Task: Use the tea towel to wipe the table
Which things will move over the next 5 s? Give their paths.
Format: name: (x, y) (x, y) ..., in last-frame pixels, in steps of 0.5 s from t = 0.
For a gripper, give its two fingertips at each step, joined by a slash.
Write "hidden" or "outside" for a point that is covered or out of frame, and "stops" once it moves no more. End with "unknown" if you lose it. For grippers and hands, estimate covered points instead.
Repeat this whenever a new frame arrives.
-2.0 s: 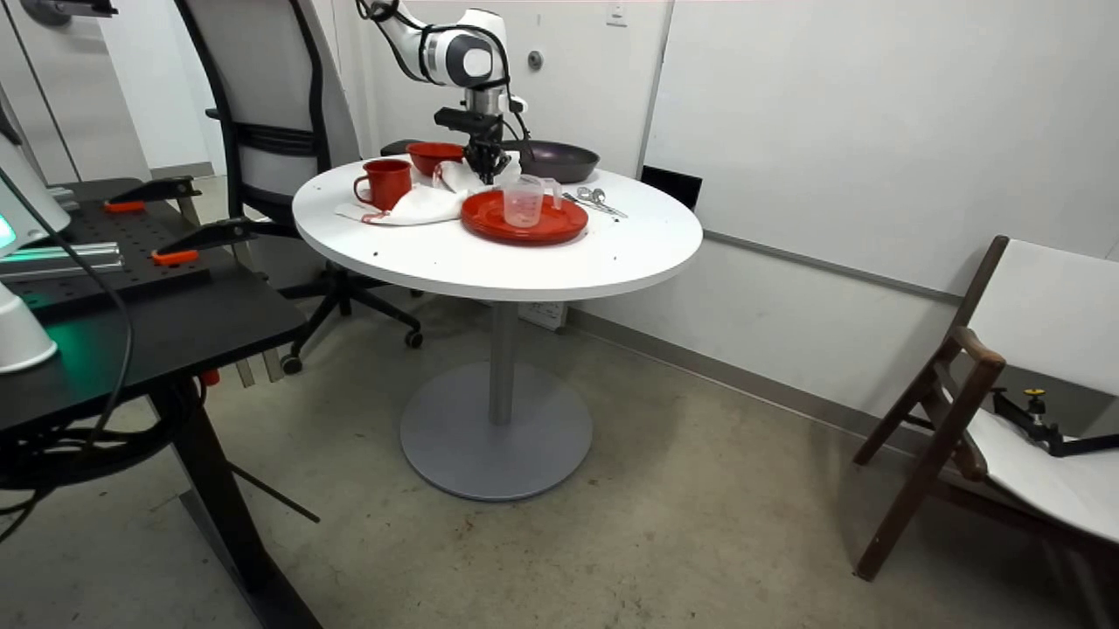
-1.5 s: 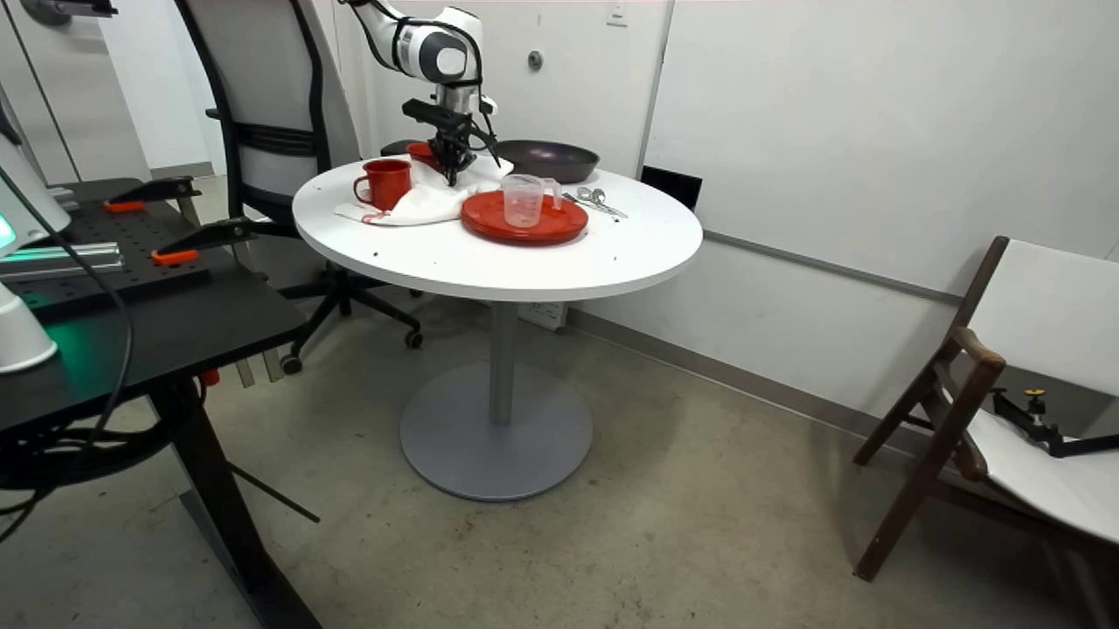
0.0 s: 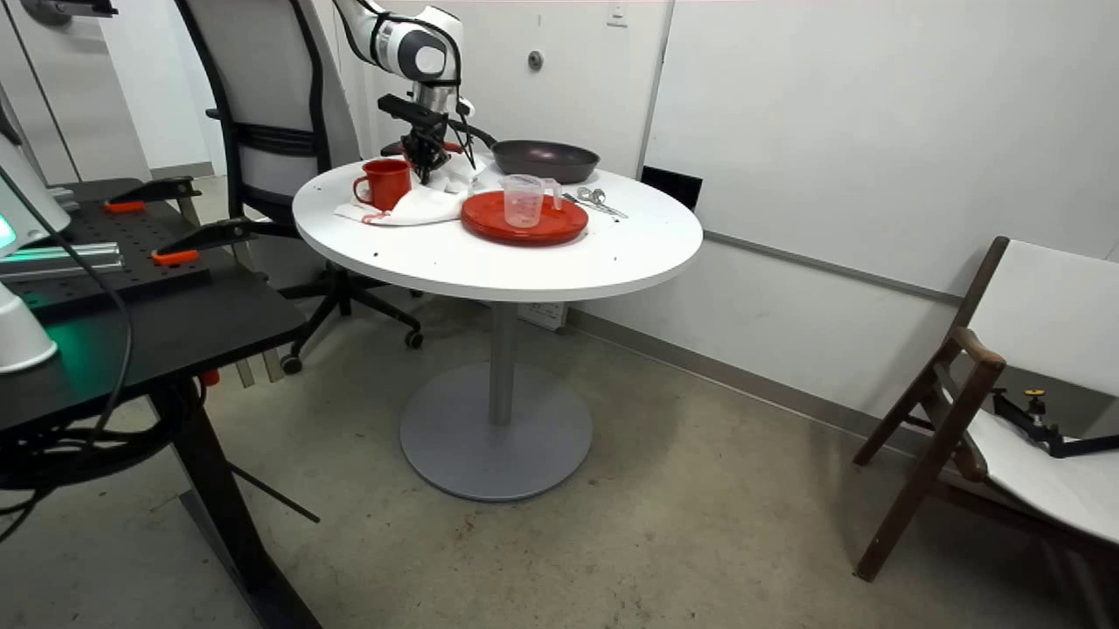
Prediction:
white tea towel with red stripes: (441, 175) (454, 175) (469, 175) (479, 175) (487, 176) (480, 176) (467, 174) (460, 173) (467, 173) (477, 175) (484, 176)
gripper: (422, 187)/(421, 187) (444, 190)/(443, 189) (470, 194)/(469, 194) (484, 193)/(482, 193) (494, 192)/(493, 192) (483, 189)/(481, 189) (466, 186)/(465, 185) (457, 184)/(456, 183) (466, 186)/(464, 185) (479, 188)/(478, 188) (491, 190)/(490, 190)

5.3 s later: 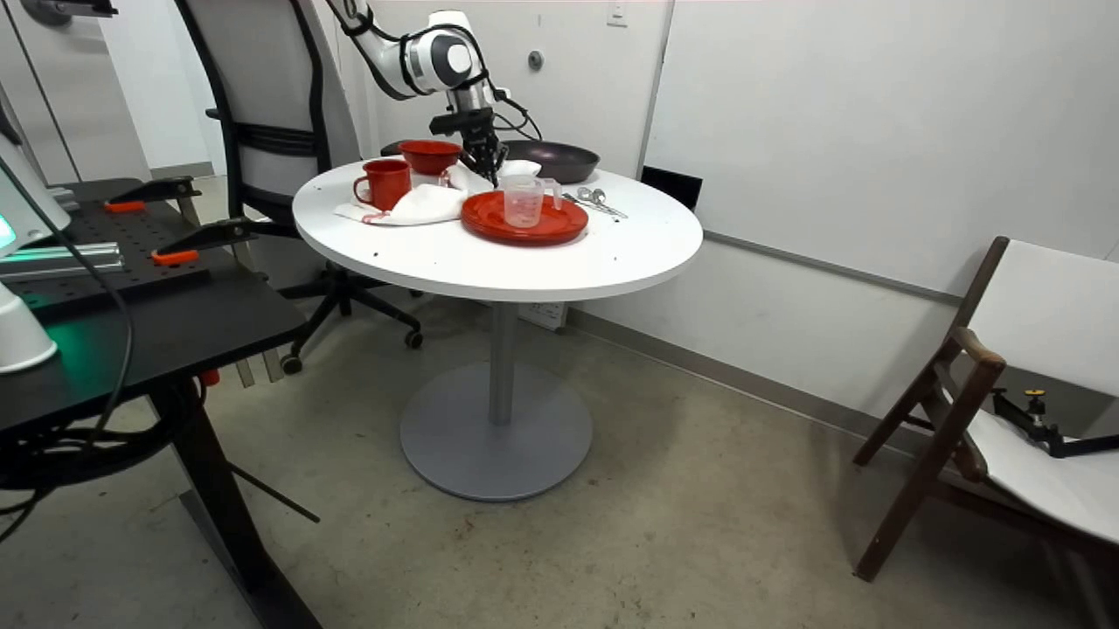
white tea towel with red stripes: (490, 176) (486, 176) (463, 175) (451, 175) (441, 176) (440, 176) (449, 175) (459, 175) (475, 177) (493, 178) (507, 180)
gripper: (495, 191)/(493, 191) (488, 193)/(487, 193) (459, 192)/(458, 192) (429, 192)/(427, 191) (418, 192)/(417, 191) (424, 192)/(423, 191) (445, 194)/(444, 193) (454, 193)/(452, 193) (474, 192)/(473, 192) (494, 193)/(493, 193) (508, 197)/(507, 196)

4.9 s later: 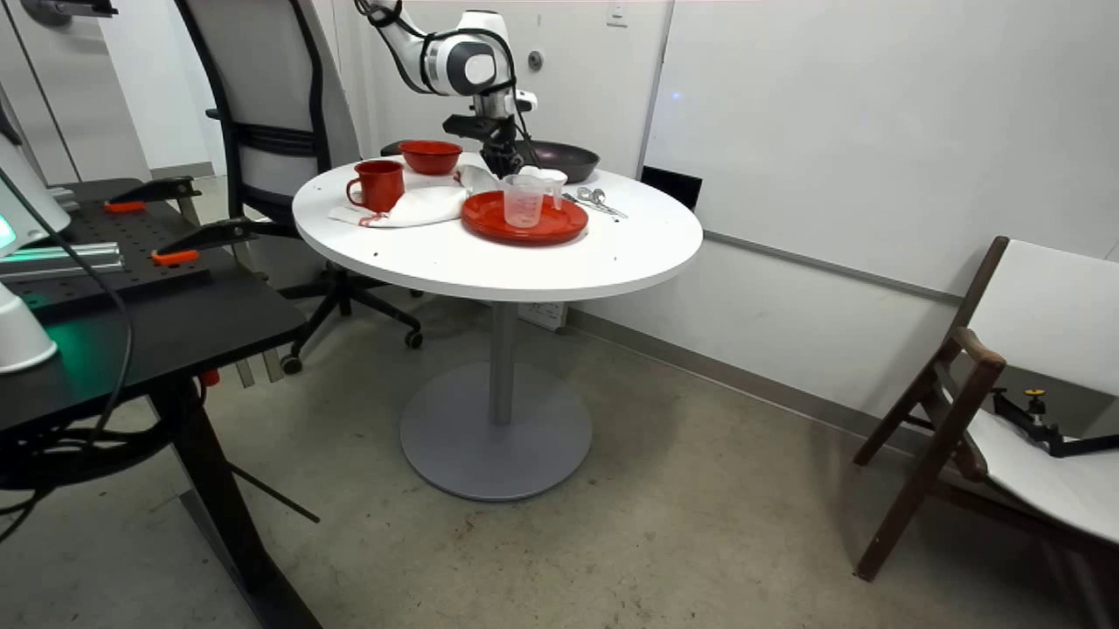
white tea towel with red stripes: (509, 180) (497, 178) (486, 175) (478, 175) stops
gripper: (509, 195)/(508, 195) (499, 195)/(498, 195) (484, 189)/(483, 189) (477, 187)/(476, 187) (479, 192)/(466, 186) (480, 195)/(453, 184) (483, 187)/(454, 177) (490, 155)/(458, 146) (470, 145)/(436, 135) (411, 150)/(371, 137) (367, 142)/(320, 129)

